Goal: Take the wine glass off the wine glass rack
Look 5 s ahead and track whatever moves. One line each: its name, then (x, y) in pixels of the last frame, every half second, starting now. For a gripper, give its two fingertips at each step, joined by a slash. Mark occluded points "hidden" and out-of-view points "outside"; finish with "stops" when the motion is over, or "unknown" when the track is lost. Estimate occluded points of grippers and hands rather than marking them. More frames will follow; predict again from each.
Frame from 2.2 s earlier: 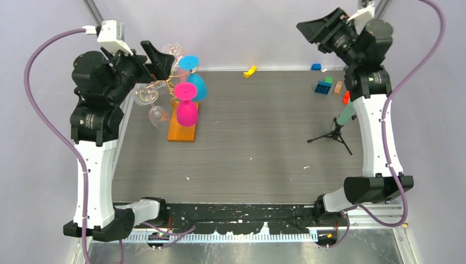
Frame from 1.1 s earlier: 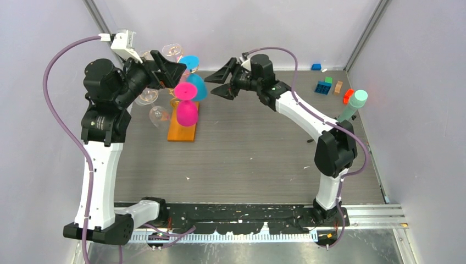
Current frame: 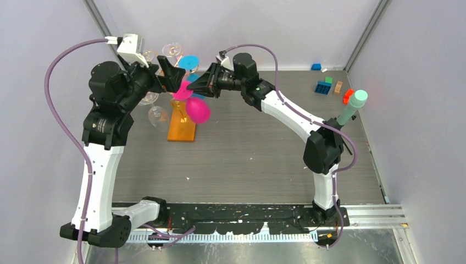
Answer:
pink wine glass: (192, 103) (185, 99) (182, 101) (179, 98) (184, 94) (191, 91) (201, 92) (212, 91) (221, 80) (221, 78) (218, 66)
robot's left gripper: (159, 65)/(184, 69) (156, 66)/(182, 70) (155, 67)/(181, 70) (155, 66)/(181, 69) (156, 65)/(182, 68) (160, 68)/(185, 69) (160, 69)/(184, 67) (185, 75)/(200, 70) (209, 69)/(213, 62) (216, 65)/(217, 64) (212, 54)/(212, 53)
robot's right gripper: (188, 88)/(189, 90) (188, 86)/(188, 86) (185, 89)/(185, 89) (182, 86)/(182, 86) (185, 83)/(185, 83) (193, 79)/(193, 79) (204, 82)/(204, 82) (217, 80)/(217, 80) (224, 74)/(225, 74) (226, 70)/(226, 70) (233, 55)/(238, 64)

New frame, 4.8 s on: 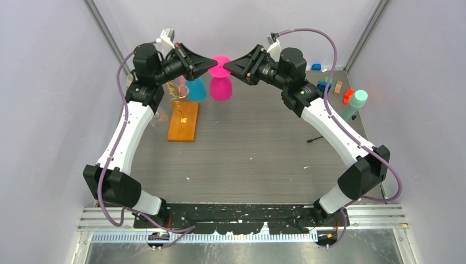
pink wine glass: (221, 79) (214, 52) (217, 42) (218, 37) (219, 39) (234, 44) (263, 73) (290, 100) (301, 103) (301, 100) (301, 99)
robot's left gripper: (216, 62)/(216, 62) (202, 35)/(202, 35) (195, 22)/(195, 21) (192, 20)/(192, 20) (202, 35)/(188, 20) (203, 49)/(191, 28) (197, 51)/(190, 29) (191, 52)/(192, 32) (164, 60)/(173, 43) (145, 71)/(159, 55) (145, 72)/(159, 57)
robot's right gripper: (226, 65)/(230, 70) (251, 55)/(254, 68) (251, 41)/(247, 52) (242, 40)/(238, 43) (240, 38)/(240, 38) (251, 40)/(251, 40) (268, 62)/(268, 62) (284, 95)/(284, 95) (296, 94)/(296, 94) (293, 90)/(299, 90) (281, 79)/(293, 81)

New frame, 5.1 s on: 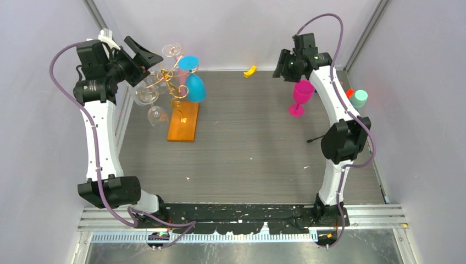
blue wine glass: (193, 79) (193, 79) (193, 79) (193, 79) (192, 77) (197, 75) (186, 73) (187, 71) (193, 61) (212, 53) (223, 41)
robot's left gripper: (149, 71)/(161, 57) (171, 68)/(177, 59) (177, 72)/(181, 63) (183, 65)/(184, 63) (186, 62)/(186, 61) (187, 60)/(187, 60) (175, 59)/(175, 59) (175, 57)/(175, 57) (183, 48)/(183, 47) (199, 38)/(199, 38) (203, 28)/(203, 27)
robot's right gripper: (273, 76)/(284, 79) (253, 85)/(261, 87) (255, 90)/(262, 92) (258, 90)/(266, 92) (259, 91)/(266, 93) (258, 92)/(266, 94) (255, 90)/(266, 94) (255, 90)/(266, 94) (255, 89)/(267, 93) (246, 76)/(257, 83) (245, 51)/(245, 61)

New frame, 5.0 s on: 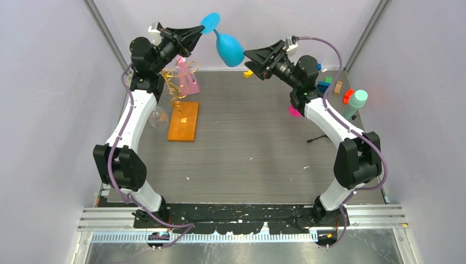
blue wine glass: (223, 41) (221, 42) (222, 40) (219, 40) (221, 42) (223, 42) (223, 42) (231, 43) (250, 60) (270, 87) (282, 103)
robot's left gripper: (203, 27)/(203, 27) (201, 29)/(201, 28) (200, 28)/(200, 27) (200, 28)/(199, 27) (200, 30)/(200, 30) (202, 31)/(201, 30) (200, 29)/(200, 29) (207, 34)/(197, 17) (205, 43)/(204, 26) (189, 52)/(199, 42) (139, 60)/(162, 50)
robot's right gripper: (244, 53)/(245, 63) (241, 45)/(238, 51) (248, 49)/(251, 57) (239, 51)/(237, 58) (241, 51)/(243, 58) (237, 56)/(239, 63) (238, 51)/(238, 54) (241, 48)/(241, 48) (256, 55)/(256, 55) (267, 94)/(267, 94) (275, 100)/(275, 100)

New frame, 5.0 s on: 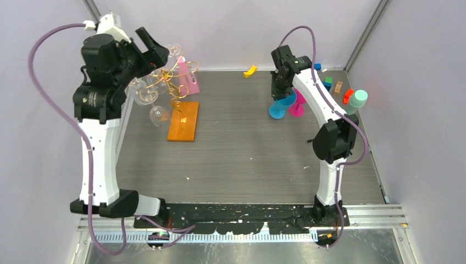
clear wine glass: (154, 108) (154, 108) (154, 108) (154, 108) (154, 108) (154, 108) (149, 111) (145, 111) (144, 105) (149, 96) (162, 91)
robot's left gripper: (145, 60)/(167, 49) (110, 80)/(138, 66) (94, 101)/(119, 83) (125, 110)/(140, 90) (134, 108)/(141, 94) (140, 107)/(144, 96) (141, 99)/(141, 97) (139, 95)/(139, 94) (137, 92)/(138, 91) (140, 80)/(140, 79) (154, 75)/(154, 74)
robot's right gripper: (275, 100)/(276, 100) (273, 100)/(278, 100) (265, 90)/(277, 91) (267, 88)/(279, 90) (268, 88)/(279, 90) (267, 89)/(278, 91) (267, 89)/(278, 91) (267, 89)/(278, 91) (267, 88)/(277, 91) (266, 88)/(277, 91) (262, 88)/(272, 91)

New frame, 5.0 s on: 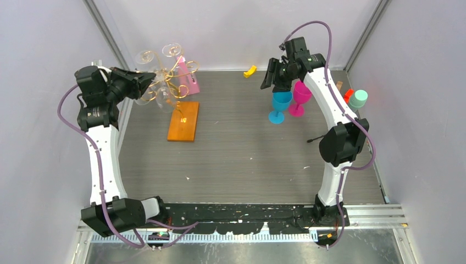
clear wine glass: (162, 90) (169, 101) (193, 113) (210, 102) (225, 99) (234, 96) (234, 97) (235, 96) (234, 92) (240, 68) (245, 51)
robot's left gripper: (154, 75)/(154, 74) (159, 85)/(159, 84) (185, 96)/(185, 95) (201, 86)/(201, 85) (220, 82)/(220, 81) (221, 79)/(221, 78) (222, 80)/(222, 79) (224, 79)/(223, 78) (223, 71)/(222, 68) (219, 74)/(216, 58) (219, 76)/(216, 59)
robot's right gripper: (261, 88)/(272, 91) (243, 94)/(252, 97) (234, 96)/(242, 98) (238, 92)/(245, 91) (234, 88)/(237, 83) (227, 99)/(230, 92) (229, 92)/(234, 84) (228, 88)/(234, 81) (227, 82)/(227, 82) (241, 53)/(241, 54) (248, 37)/(249, 38)

